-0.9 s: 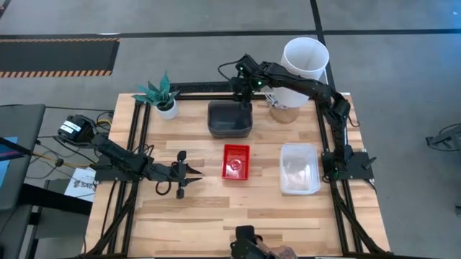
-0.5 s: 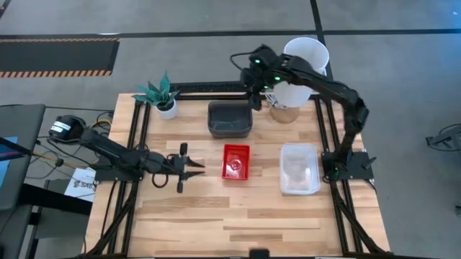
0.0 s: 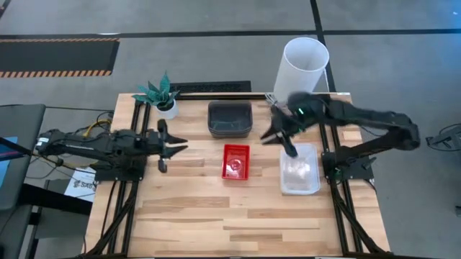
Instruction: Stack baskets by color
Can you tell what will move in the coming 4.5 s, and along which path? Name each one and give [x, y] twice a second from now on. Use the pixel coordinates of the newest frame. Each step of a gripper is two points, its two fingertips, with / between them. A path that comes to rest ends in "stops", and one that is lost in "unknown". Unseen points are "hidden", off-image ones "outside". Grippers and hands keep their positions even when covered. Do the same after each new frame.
robot's left gripper: [188, 142]/[188, 146] [175, 137]/[175, 141] [177, 143]/[178, 147] [180, 147]/[180, 151] stops
robot's right gripper: [262, 144]/[260, 138] [264, 146]/[263, 144] [275, 148]/[274, 148] [281, 154]/[281, 154] [280, 157]/[280, 156] stops

